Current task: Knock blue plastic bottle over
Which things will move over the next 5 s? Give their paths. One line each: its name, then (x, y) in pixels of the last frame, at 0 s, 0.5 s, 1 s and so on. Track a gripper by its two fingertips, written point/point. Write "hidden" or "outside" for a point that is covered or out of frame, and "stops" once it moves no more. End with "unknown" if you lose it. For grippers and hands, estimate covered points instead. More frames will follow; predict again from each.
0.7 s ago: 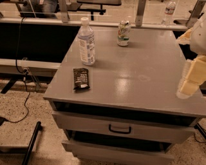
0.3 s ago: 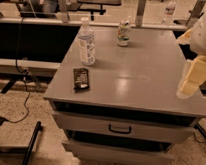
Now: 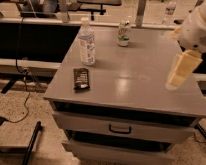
clear plastic bottle with blue-white label: (87, 43) (87, 43) (87, 43) (87, 43) (87, 43) (85, 44) (90, 42) (106, 37) (123, 39) (132, 46) (132, 52)
robot gripper: (170, 88)/(168, 36) (145, 71)/(145, 27) (124, 61)/(127, 23) (106, 55)/(112, 20) (91, 52)/(98, 23) (80, 49)/(86, 28) (84, 45)/(89, 30) (99, 41)/(101, 27) (117, 44)/(117, 30) (126, 51)/(124, 37) (125, 57)/(123, 42)

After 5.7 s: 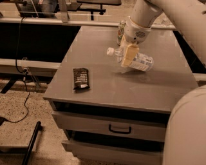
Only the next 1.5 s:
clear plastic bottle with blue-white label: (132, 60) (131, 53) (129, 47) (128, 43)
robot gripper: (124, 66)/(122, 50) (130, 65)/(126, 43) (136, 64)/(130, 35) (140, 63)/(133, 31)

